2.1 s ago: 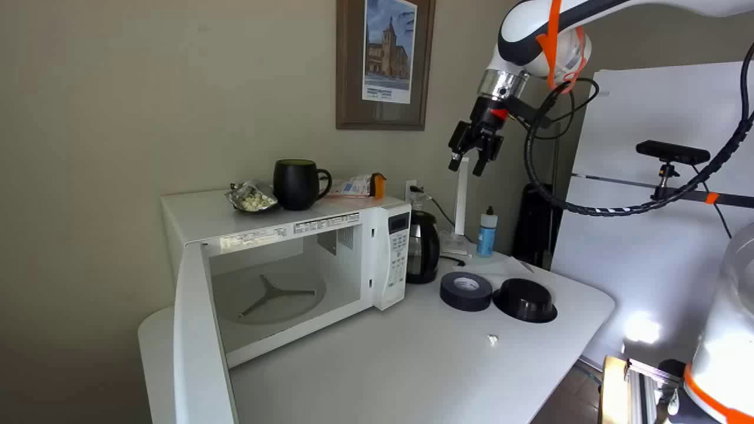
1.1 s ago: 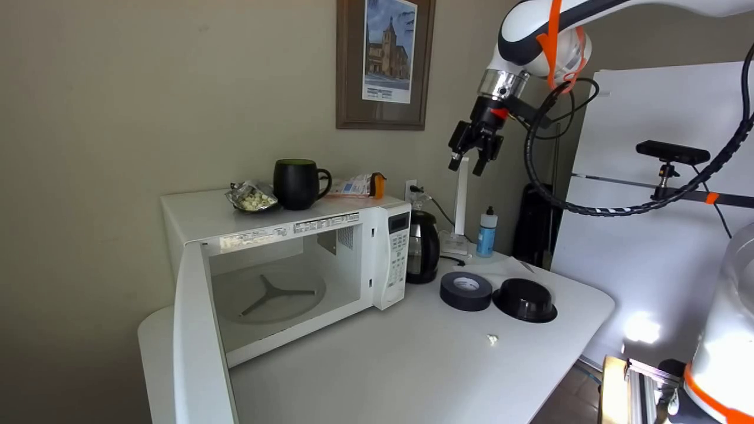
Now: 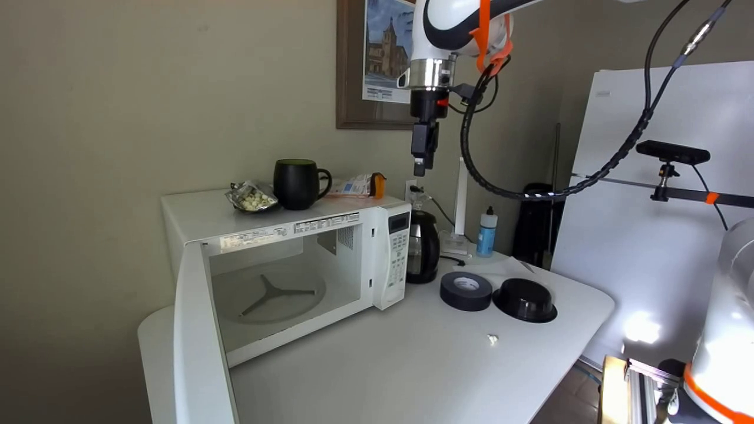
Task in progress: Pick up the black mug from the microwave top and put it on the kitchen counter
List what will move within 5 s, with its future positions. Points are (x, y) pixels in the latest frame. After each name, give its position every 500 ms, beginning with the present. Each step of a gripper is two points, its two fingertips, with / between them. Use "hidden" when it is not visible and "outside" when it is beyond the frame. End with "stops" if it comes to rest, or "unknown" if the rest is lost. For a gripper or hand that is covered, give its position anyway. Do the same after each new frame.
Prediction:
gripper: (428, 169)/(421, 176) (416, 165)/(412, 171) (392, 148)/(400, 154) (386, 148)/(395, 154) (366, 149)/(377, 159) (349, 156)/(362, 169) (335, 165)/(349, 178) (316, 165)/(332, 178) (313, 171)/(325, 180) stops

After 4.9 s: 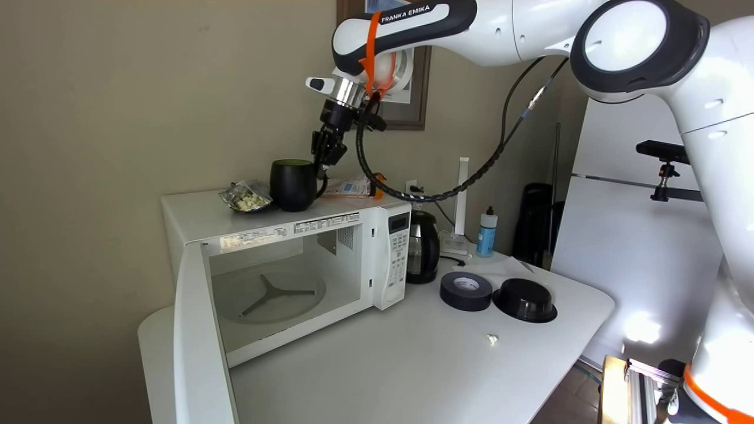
black mug with green interior: (296, 185) (300, 172) (317, 161) (346, 171) (370, 190) (386, 218) (411, 234) (436, 240) (449, 255) (452, 271) (454, 276)
gripper: (316, 176)/(319, 179) (319, 164)/(322, 167) (337, 155)/(339, 158) (365, 163)/(368, 165) (390, 180)/(394, 182) (405, 207)/(409, 210) (431, 228)/(433, 233) (461, 239)/(462, 243) (471, 253)/(471, 256) (474, 269)/(473, 272) (474, 272)/(473, 276)

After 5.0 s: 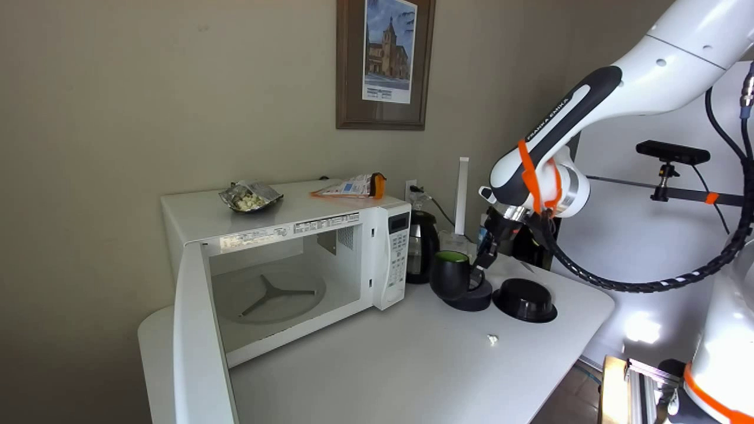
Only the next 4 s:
black mug with green interior: (454, 276) (452, 281) (452, 286) (451, 290) (447, 295) stops
gripper: (474, 272)/(473, 276) (473, 278)/(473, 282) (469, 284)/(468, 289) (473, 286)/(472, 291) (469, 296)/(468, 300) (463, 291)/(461, 303) (468, 290)/(468, 311) (474, 280)/(477, 302) (471, 297)/(478, 321)

